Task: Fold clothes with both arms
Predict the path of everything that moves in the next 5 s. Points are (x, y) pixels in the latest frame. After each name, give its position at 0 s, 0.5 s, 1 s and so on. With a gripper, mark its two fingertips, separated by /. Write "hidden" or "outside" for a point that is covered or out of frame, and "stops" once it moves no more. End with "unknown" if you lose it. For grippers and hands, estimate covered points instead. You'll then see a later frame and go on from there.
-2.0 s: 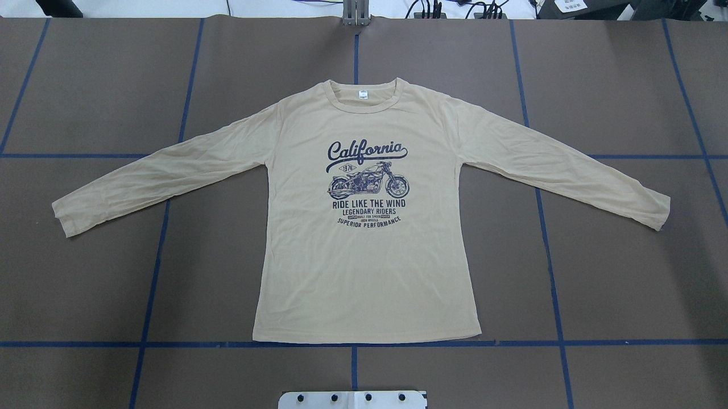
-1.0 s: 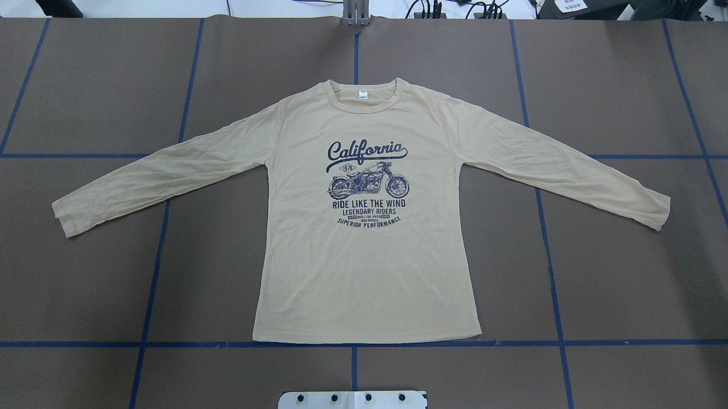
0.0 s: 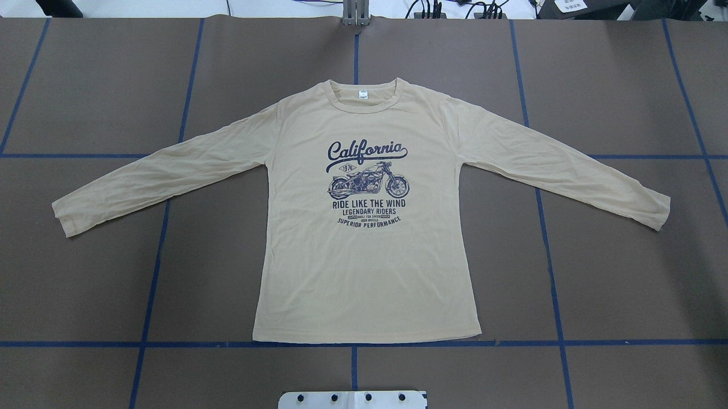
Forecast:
cream long-sleeve shirt: (364, 207) (364, 207) (364, 207) (364, 207) (364, 207) (364, 207) (364, 207) (363, 207) (360, 206) (348, 206) (339, 208)
robot's right gripper: outside outside (679, 196)/(718, 195) (654, 204)/(688, 206) (651, 210)/(676, 210) (650, 211)/(670, 211) (656, 212)/(660, 212) (652, 206)/(652, 206) (622, 173)/(623, 173) (504, 105)/(504, 105) (388, 82)/(388, 82)

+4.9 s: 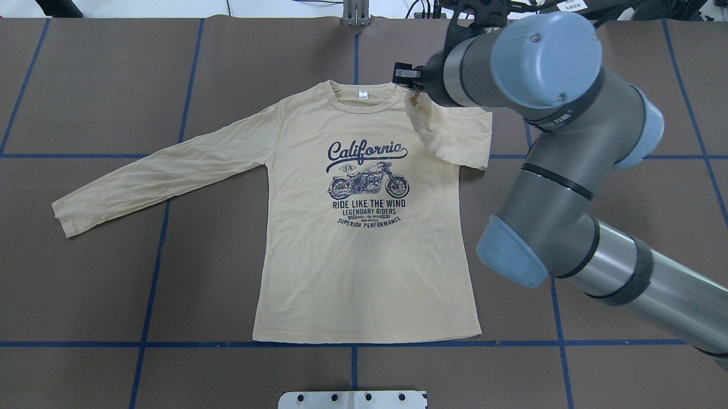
robot's left gripper: outside outside outside outside outside outside outside (2, 160)/(40, 179) (34, 190)/(72, 204) (44, 200)/(76, 210) (50, 203)/(79, 212)
robot's right gripper: (408, 84)/(409, 84) (309, 93)/(310, 93) (270, 99)/(271, 100) (244, 94)/(265, 100) (233, 76)/(279, 94) (328, 70)/(377, 81) (509, 96)/(559, 92) (697, 138)/outside outside outside outside

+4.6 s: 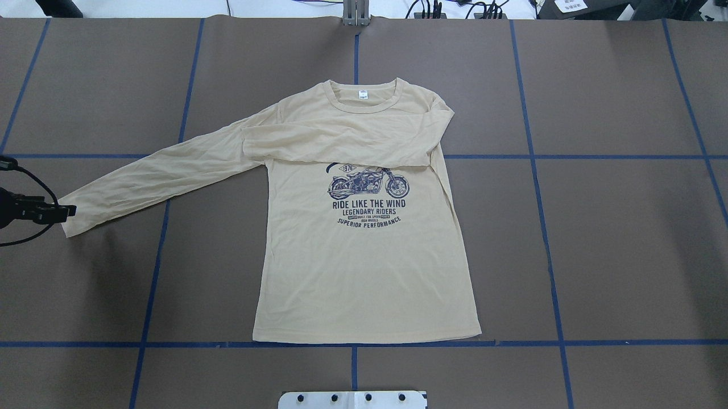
cream long-sleeve shirt: (333, 211) (333, 211) (333, 211) (333, 211) (334, 211) (339, 211) (343, 211) (350, 212) (358, 213) stops
robot's left gripper: (46, 201)/(76, 210) (52, 204)/(81, 213) (60, 210)/(87, 218) (64, 214)/(84, 220) (71, 215)/(81, 218) (82, 214)/(83, 214) (114, 203)/(115, 204) (200, 152)/(201, 152) (304, 107)/(305, 107) (408, 101)/(409, 101) (444, 132)/(445, 132)

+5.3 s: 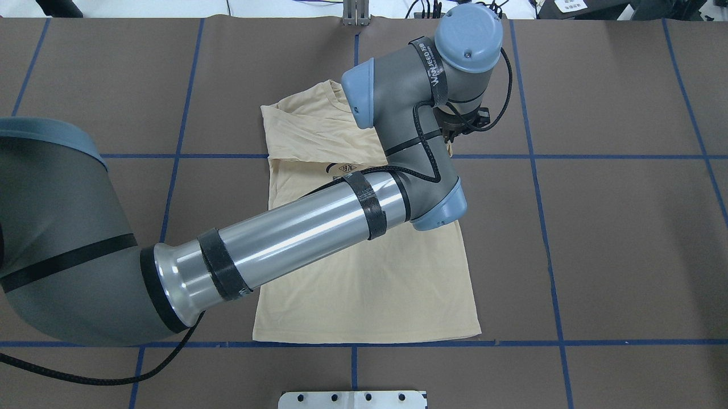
robot's left gripper: (448, 138)/(449, 138) (439, 134)/(440, 134) (421, 127)/(446, 126) (381, 136)/(425, 139) (301, 166)/(342, 174) (233, 200)/(274, 210) (230, 247)/(272, 255) (238, 300)/(281, 305) (237, 320)/(278, 324) (248, 334)/(273, 336) (252, 336)/(274, 337)
robot's right gripper: outside outside outside outside outside (652, 213)/(697, 220) (575, 260)/(622, 269) (546, 291)/(592, 297) (512, 292)/(560, 298) (506, 293)/(554, 299) (505, 293)/(554, 299)

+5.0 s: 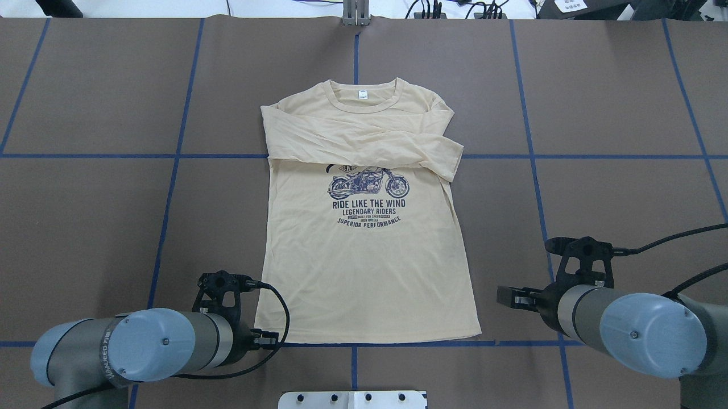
cream long-sleeve shirt: (364, 215) (364, 215) (364, 215) (364, 215) (364, 215) (364, 215) (364, 215) (364, 215) (364, 215) (365, 246) (366, 284)
robot's left gripper: (252, 336)/(273, 337) (253, 336)/(270, 337) (262, 336)/(262, 336) (263, 335)/(263, 335) (266, 335)/(266, 335) (267, 335)/(267, 335) (266, 335)/(266, 335) (266, 335)/(267, 335) (266, 334)/(267, 334) (267, 335)/(267, 335) (242, 394)/(243, 394)
robot's right gripper: (505, 293)/(554, 299) (505, 293)/(554, 298) (505, 293)/(553, 299) (480, 294)/(524, 301) (460, 305)/(493, 309) (464, 315)/(487, 317) (466, 330)/(484, 331) (468, 332)/(485, 333) (475, 327)/(476, 328) (474, 318)/(475, 318) (495, 392)/(495, 392)

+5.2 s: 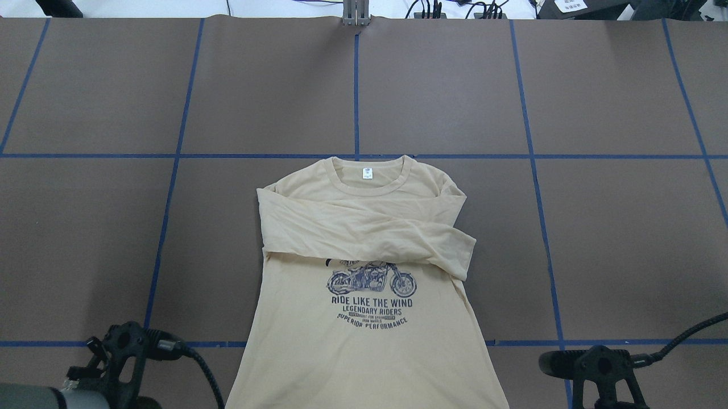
cream long-sleeve shirt: (366, 298) (363, 301) (360, 275) (358, 256) (358, 253) (360, 249) stops
robot's left gripper: outside outside (250, 315)/(251, 315) (241, 234)/(242, 234) (262, 195)/(263, 195) (265, 182)/(265, 182) (260, 183)/(262, 183) (244, 182)/(280, 186) (242, 229)/(282, 234) (257, 284)/(296, 288) (262, 292)/(293, 295)
robot's right gripper: outside (497, 394)/(498, 394) (455, 289)/(455, 289) (459, 223)/(459, 224) (447, 188)/(447, 188) (455, 181)/(456, 181) (455, 181)/(459, 182) (446, 169)/(478, 175) (464, 178)/(507, 182) (477, 183)/(519, 187) (477, 181)/(519, 185)

